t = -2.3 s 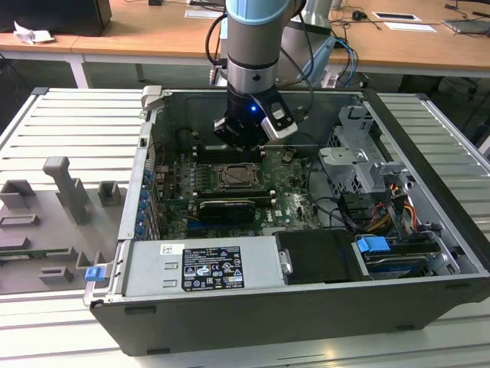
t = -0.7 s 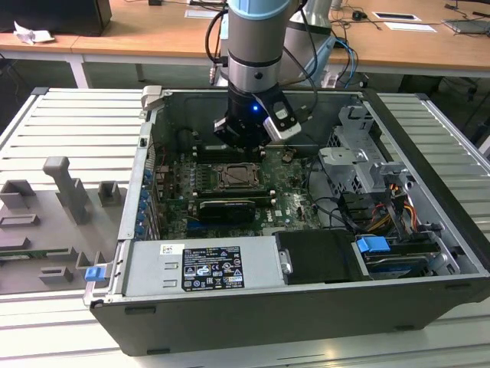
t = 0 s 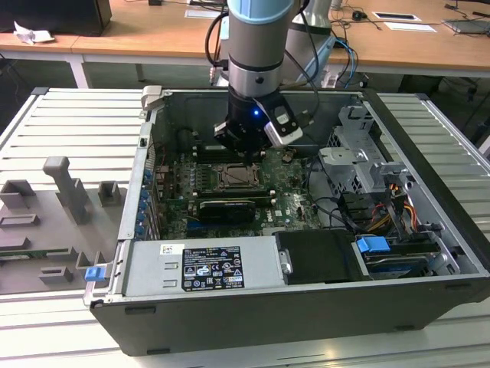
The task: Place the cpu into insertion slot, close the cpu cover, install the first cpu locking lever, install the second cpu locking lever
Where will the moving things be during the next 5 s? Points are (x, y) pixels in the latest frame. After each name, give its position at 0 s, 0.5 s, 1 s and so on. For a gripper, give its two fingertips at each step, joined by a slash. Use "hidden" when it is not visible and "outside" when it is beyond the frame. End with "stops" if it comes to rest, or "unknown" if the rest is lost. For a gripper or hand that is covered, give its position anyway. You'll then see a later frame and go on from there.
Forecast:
gripper: (247, 166)/(247, 166) (248, 167)/(247, 167) (248, 165)/(248, 165) (248, 166)/(248, 166) (249, 173)/(249, 173) (243, 177)/(243, 177) (241, 180)/(241, 181) (238, 182)/(237, 182) (236, 185)/(236, 185) (231, 185)/(231, 185) (227, 187)/(226, 187)

